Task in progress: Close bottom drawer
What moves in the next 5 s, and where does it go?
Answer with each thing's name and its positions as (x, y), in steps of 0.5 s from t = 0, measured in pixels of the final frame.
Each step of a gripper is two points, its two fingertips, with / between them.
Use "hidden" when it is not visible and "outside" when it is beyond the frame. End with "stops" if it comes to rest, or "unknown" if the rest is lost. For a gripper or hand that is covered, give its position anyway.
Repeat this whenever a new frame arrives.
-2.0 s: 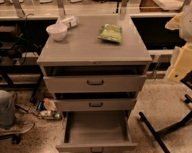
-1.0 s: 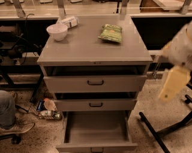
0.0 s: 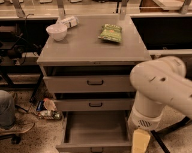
robot gripper with yellow fingers: (129, 123)/(136, 152) (129, 125)/(135, 152) (123, 135)/(126, 152) (117, 145)/(115, 152) (113, 148)/(110, 152) (111, 150)/(106, 152) (110, 151)/(105, 152) (109, 149)/(104, 152) (108, 149)/(104, 152) (108, 149)/(104, 152) (113, 150)/(108, 152)

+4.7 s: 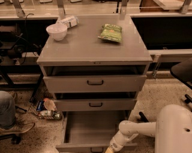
gray drawer with black handle: (96, 132) (96, 132) (96, 132) (96, 131) (96, 128) (96, 125) (96, 121) (96, 121) (96, 120) (96, 118) (96, 116)
robot gripper with yellow fingers: (108, 149)/(104, 152) (115, 150)/(110, 152) (118, 150)/(114, 152) (118, 147)/(114, 152) (116, 144)/(113, 149) (113, 140)/(110, 144) (110, 135)/(107, 139) (111, 134)/(108, 138) (113, 132)/(110, 135) (115, 128)/(112, 131) (115, 124)/(112, 126)

